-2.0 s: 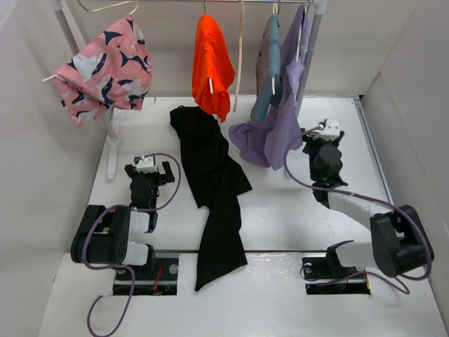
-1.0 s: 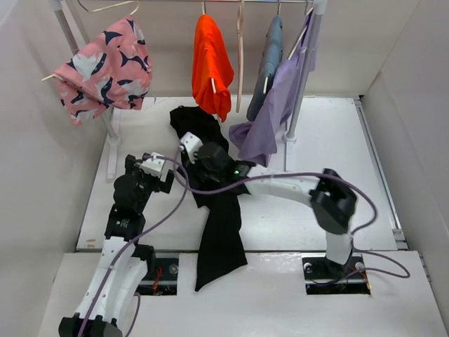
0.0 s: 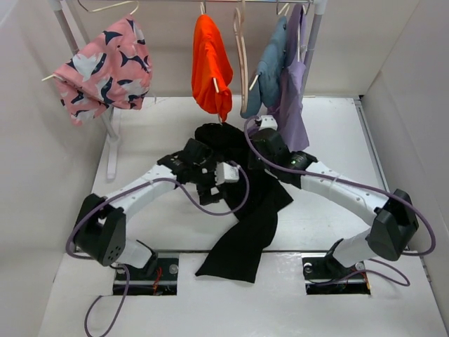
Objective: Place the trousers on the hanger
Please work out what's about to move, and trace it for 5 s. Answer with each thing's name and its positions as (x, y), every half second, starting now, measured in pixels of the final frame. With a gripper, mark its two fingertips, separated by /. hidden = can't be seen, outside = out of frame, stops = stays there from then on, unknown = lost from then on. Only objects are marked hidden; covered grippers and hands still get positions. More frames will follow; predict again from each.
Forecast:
black trousers: (242, 200) (243, 197) (242, 194) (224, 157) (223, 169) (226, 172) (228, 180) (226, 179) (225, 178) (216, 177) (223, 183)
robot's left gripper: (218, 177)/(219, 202) (246, 213)/(230, 234) (238, 225)/(237, 227) (130, 146)/(131, 148) (98, 160)/(100, 162) (103, 161)/(104, 163) (114, 173)/(127, 189) (110, 164)/(127, 170) (112, 161)/(131, 167) (102, 164)/(125, 170) (109, 192)/(126, 202)
robot's right gripper: (249, 157)/(249, 157) (261, 142)/(261, 142) (264, 142)/(264, 142) (295, 155)/(295, 155) (321, 166)/(321, 166) (328, 165)/(328, 165) (312, 167)/(333, 181) (275, 220)/(296, 230) (270, 200)/(287, 213) (296, 198)/(296, 198) (328, 181)/(328, 181)

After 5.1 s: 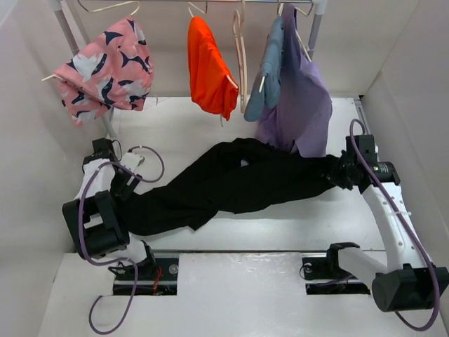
black trousers: (224, 185) (224, 185) (223, 176) (224, 177) (225, 192) (222, 199) (225, 201) (226, 201) (225, 201) (227, 197) (232, 191)
robot's left gripper: (109, 189)/(126, 199) (108, 198)/(123, 202) (86, 153)/(88, 153) (79, 203)/(81, 203) (74, 220)/(89, 226) (89, 217)/(108, 221) (103, 203)/(113, 206) (142, 183)/(152, 191) (161, 182)/(170, 189) (155, 167)/(156, 167) (134, 138)/(135, 139)
robot's right gripper: (330, 180)/(330, 180) (329, 177)/(329, 177) (342, 158)/(342, 158) (343, 180)/(343, 180) (344, 180)/(344, 180) (342, 184)/(342, 184) (340, 181)/(358, 202) (340, 160)/(359, 178) (339, 177)/(356, 194) (338, 186)/(338, 186) (362, 162)/(362, 162)

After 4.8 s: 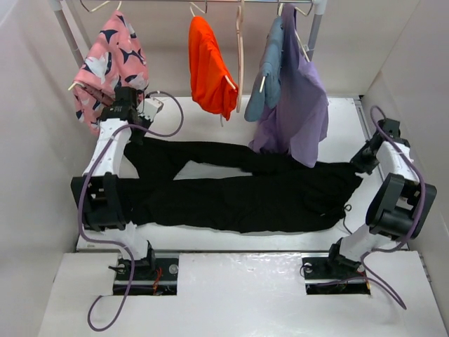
black trousers: (232, 192) (233, 188) (232, 190) (232, 190) (232, 189) (230, 193) (228, 198) (226, 203) (225, 206) stops
robot's left gripper: (137, 140)/(139, 141) (128, 125)/(129, 125) (122, 131)/(124, 132) (122, 136)/(123, 137) (121, 132)/(123, 133) (111, 128)/(113, 129) (94, 190)/(96, 191) (81, 197)/(82, 198) (82, 224)/(101, 239) (78, 193)/(99, 207) (95, 211)/(106, 215)
robot's right gripper: (353, 171)/(353, 171) (355, 161)/(355, 161) (338, 161)/(361, 172) (343, 159)/(361, 175) (337, 167)/(337, 167) (355, 150)/(355, 150) (346, 178)/(346, 178) (353, 176)/(353, 176) (352, 180)/(363, 203) (333, 169)/(351, 187) (312, 181)/(329, 198)

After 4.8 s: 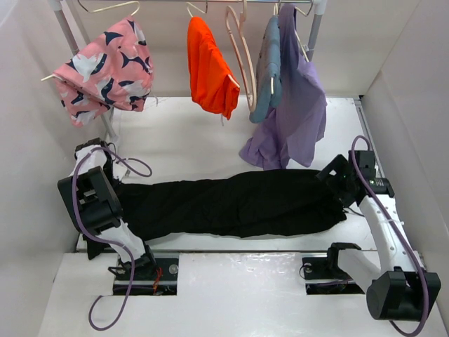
robot's left gripper: (92, 207)/(106, 213) (103, 216)/(104, 216) (88, 207)/(107, 214) (97, 213)/(102, 215) (100, 218)/(103, 218) (90, 200)/(91, 200) (86, 194)/(88, 195) (82, 195)/(93, 198) (86, 204)/(97, 207) (87, 205)/(99, 208) (92, 197)/(104, 201)
robot's right gripper: (316, 178)/(333, 196) (313, 191)/(321, 200) (320, 193)/(320, 193) (322, 193)/(322, 193) (323, 191)/(323, 191) (329, 190)/(329, 190) (332, 200)/(333, 202) (325, 177)/(337, 188) (320, 211)/(320, 211) (316, 197)/(329, 218) (302, 215)/(317, 235)

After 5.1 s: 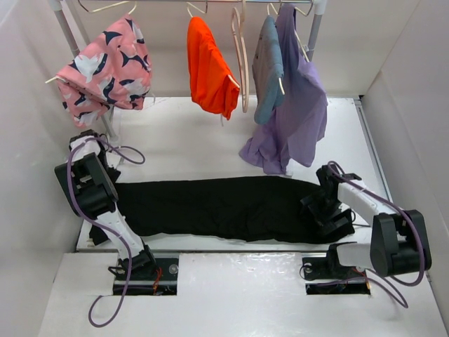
black trousers: (224, 210) (222, 211) (222, 197) (224, 195) (224, 195) (223, 195) (229, 197) (239, 198) (250, 199) (253, 203) (230, 205)
robot's left gripper: (93, 197)/(104, 201) (98, 206)/(109, 210) (97, 204)/(109, 208) (98, 206)/(110, 210) (93, 202)/(108, 208) (93, 202)/(113, 212) (61, 134)/(97, 145) (108, 196)/(130, 207) (140, 195)/(157, 209) (158, 210)/(170, 223) (161, 209)/(167, 215)
robot's right gripper: (301, 215)/(315, 235) (303, 223)/(304, 223) (309, 187)/(309, 188) (315, 171)/(332, 188) (325, 175)/(340, 193) (331, 184)/(332, 185) (347, 176)/(348, 177) (364, 147)/(365, 148) (365, 144)/(367, 145) (302, 158)/(303, 158) (236, 162)/(238, 162)

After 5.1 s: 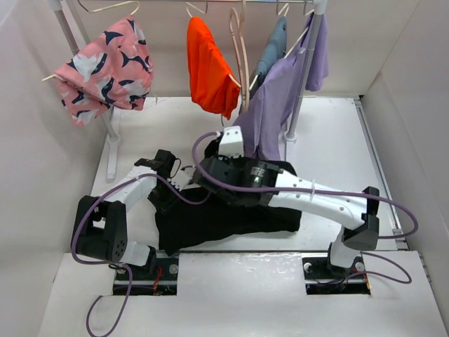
black trousers: (227, 205) (218, 204) (209, 207) (202, 211) (199, 214) (199, 214) (200, 214) (194, 207) (193, 206) stops
robot's left gripper: (161, 209)/(167, 214) (151, 193)/(166, 204) (129, 185)/(150, 194) (118, 180)/(140, 183) (130, 173)/(152, 177) (143, 206)/(159, 215) (135, 209)/(150, 220) (130, 174)/(146, 186) (128, 200)/(145, 213) (124, 188)/(144, 200) (126, 168)/(150, 180)
robot's right gripper: (229, 166)/(230, 165) (205, 188)/(206, 187) (189, 199)/(190, 198) (174, 210)/(175, 209) (168, 251)/(178, 230) (199, 205)/(206, 199) (240, 183)/(240, 183) (247, 166)/(247, 166) (242, 213)/(242, 213) (241, 202)/(247, 201) (230, 109)/(256, 104)

